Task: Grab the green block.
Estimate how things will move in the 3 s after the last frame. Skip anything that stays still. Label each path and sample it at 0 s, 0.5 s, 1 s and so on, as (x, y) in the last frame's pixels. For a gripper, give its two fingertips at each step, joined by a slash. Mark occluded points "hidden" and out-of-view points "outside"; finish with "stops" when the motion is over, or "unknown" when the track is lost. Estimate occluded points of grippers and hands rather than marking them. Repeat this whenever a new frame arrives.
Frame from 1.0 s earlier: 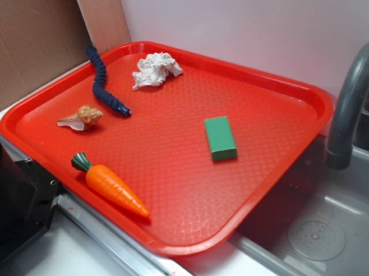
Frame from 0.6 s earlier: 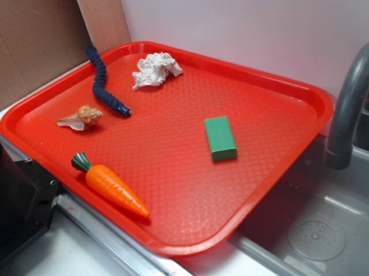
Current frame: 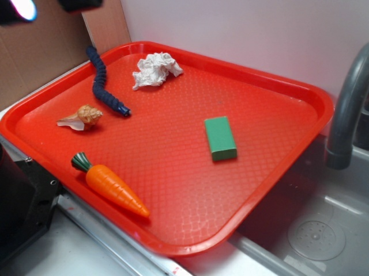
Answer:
green block: (220, 138) (220, 138) (220, 138) (221, 138) (225, 137) (211, 122) (166, 75)
robot's right gripper: (38, 24)/(91, 11) (125, 65)/(175, 42) (187, 107)/(238, 94) (206, 134)/(256, 127) (214, 145)/(258, 140) (212, 146)/(247, 144) (162, 73)/(195, 76)

